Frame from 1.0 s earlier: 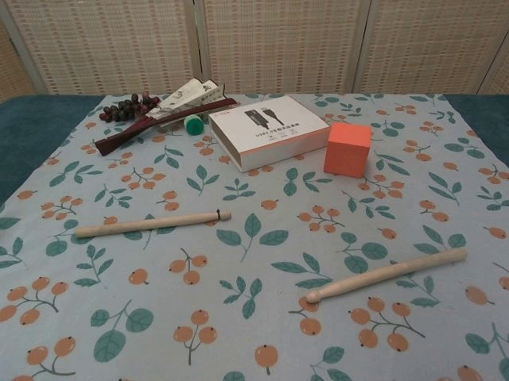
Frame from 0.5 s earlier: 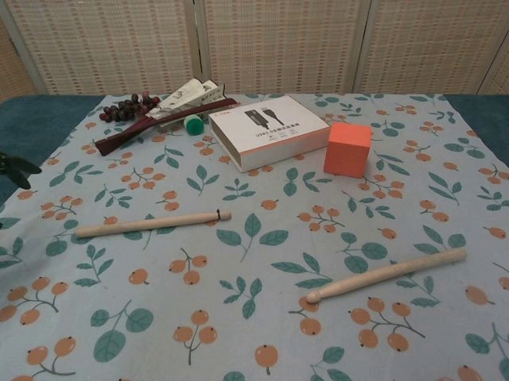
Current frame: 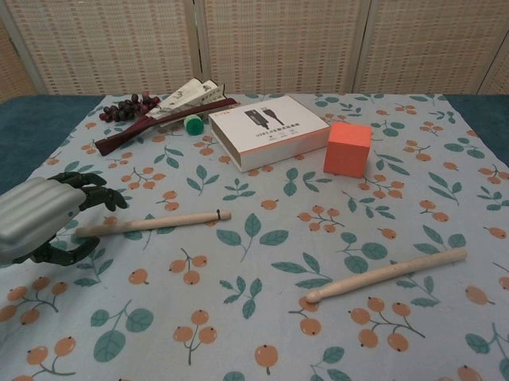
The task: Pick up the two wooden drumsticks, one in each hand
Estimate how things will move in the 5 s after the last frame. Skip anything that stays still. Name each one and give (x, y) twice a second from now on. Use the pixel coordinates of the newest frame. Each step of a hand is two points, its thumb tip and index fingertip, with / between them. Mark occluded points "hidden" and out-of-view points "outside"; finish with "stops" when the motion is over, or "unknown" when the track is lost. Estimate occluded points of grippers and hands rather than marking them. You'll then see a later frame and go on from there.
wooden drumstick with black band: (153, 224) (152, 224) (151, 225) (148, 215) (96, 160) (87, 163) (89, 164) (87, 169) (84, 166) (106, 144) (159, 135)
plain wooden drumstick: (387, 273) (387, 273) (387, 273) (387, 273) (387, 273) (387, 273) (391, 275) (392, 276) (395, 263) (367, 211) (283, 152)
left robot hand: (98, 240)/(125, 206) (101, 241)/(117, 223) (103, 239)/(116, 225) (98, 229)/(110, 217) (43, 188)/(56, 170) (36, 190)/(49, 173) (38, 191)/(50, 175) (36, 194)/(48, 178) (34, 190)/(45, 174) (56, 179)/(67, 162) (106, 172)/(117, 154)
right robot hand: outside outside outside outside (503, 267)/(433, 199) (445, 276)/(398, 242) (434, 276)/(410, 264) (434, 275)/(414, 264) (437, 263)/(420, 249) (411, 226)/(398, 208) (335, 178)/(325, 159)

